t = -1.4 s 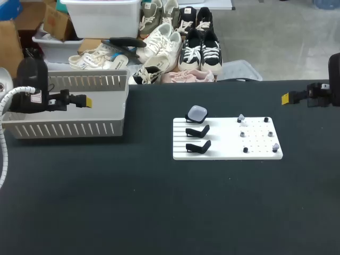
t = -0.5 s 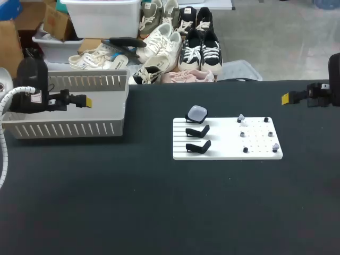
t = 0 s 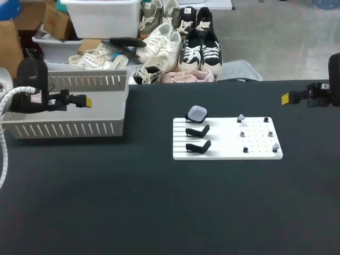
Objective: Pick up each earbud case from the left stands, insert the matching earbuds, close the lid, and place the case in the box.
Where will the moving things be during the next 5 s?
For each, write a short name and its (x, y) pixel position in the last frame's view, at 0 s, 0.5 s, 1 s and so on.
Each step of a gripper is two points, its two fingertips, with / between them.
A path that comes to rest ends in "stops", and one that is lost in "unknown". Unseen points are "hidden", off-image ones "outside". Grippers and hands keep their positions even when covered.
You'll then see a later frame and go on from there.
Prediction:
robot's left gripper: (66, 107)/(90, 104) (66, 107)/(90, 104) (75, 100)/(99, 102) (91, 84)/(109, 97) (107, 78)/(115, 98) (126, 82)/(129, 103) (143, 88)/(143, 109) (159, 94)/(159, 114) (167, 98)/(167, 115) (175, 100)/(175, 117) (183, 104)/(184, 117)

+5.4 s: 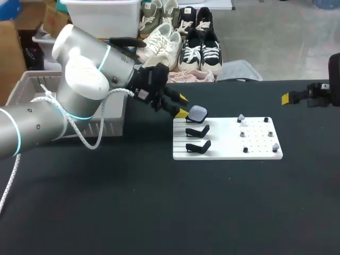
lavender earbud case: (197, 114) (197, 114) (197, 114) (197, 114) (197, 113) (196, 110) (196, 103) (201, 103) (207, 108) (209, 109) (209, 110)
robot's left gripper: (186, 103)/(186, 114) (189, 106)/(189, 118) (191, 109)/(192, 120) (193, 109)/(194, 120) (195, 111)/(195, 119) (194, 111)/(194, 116) (193, 102)/(193, 107) (199, 98)/(198, 105) (205, 106)/(204, 113) (207, 108)/(207, 115) (207, 108)/(207, 116)

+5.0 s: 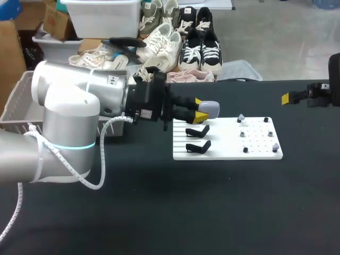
lavender earbud case: (209, 110) (210, 112) (213, 115) (217, 120) stops
robot's left gripper: (207, 108)/(207, 116) (206, 108)/(207, 116) (211, 114)/(212, 121) (216, 118)/(216, 125) stops
robot's right gripper: (284, 101)/(308, 103) (284, 101)/(308, 103) (274, 109)/(296, 108) (259, 125)/(280, 120) (247, 133)/(268, 125) (234, 132)/(256, 125) (225, 129)/(247, 123) (221, 128)/(243, 122) (220, 126)/(243, 121) (220, 125)/(242, 120) (220, 120)/(242, 115)

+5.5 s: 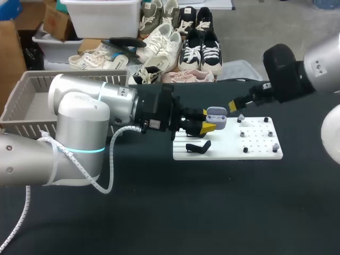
robot's right gripper: (231, 108)/(255, 102) (255, 121)/(282, 112) (262, 133)/(291, 124) (270, 143)/(290, 135) (272, 147)/(288, 141) (272, 148)/(285, 143) (272, 149)/(284, 145) (274, 149)/(282, 146) (276, 149)/(281, 147) (272, 151)/(283, 146) (272, 150)/(283, 145)

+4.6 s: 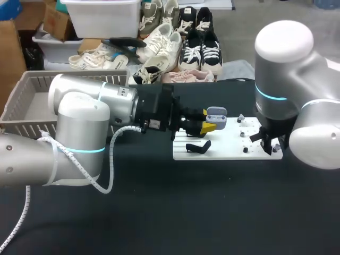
lavender earbud: (277, 147) (277, 147) (277, 147) (277, 147) (277, 147) (277, 147) (278, 147) (278, 145) (273, 138) (264, 129) (248, 119)
robot's right gripper: (271, 151)/(283, 146) (273, 150)/(284, 145) (276, 151)/(285, 147) (276, 152)/(286, 147) (276, 151)/(285, 146) (276, 151)/(285, 146) (278, 150)/(282, 147) (279, 150)/(283, 147) (281, 142)/(287, 140) (270, 133)/(277, 132) (246, 123)/(252, 122)

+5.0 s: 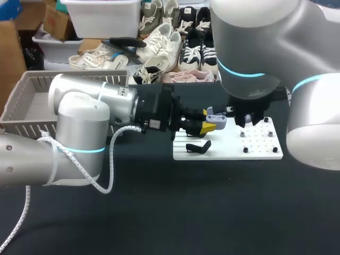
lavender earbud: (248, 119) (234, 116) (235, 114) (232, 119) (231, 122) (233, 125) (224, 116) (220, 113) stops
robot's right gripper: (246, 123)/(252, 122) (233, 120)/(239, 119) (233, 119)/(240, 118) (227, 122)/(234, 123) (230, 126)/(237, 127) (230, 126)/(237, 127) (223, 118)/(229, 119) stops

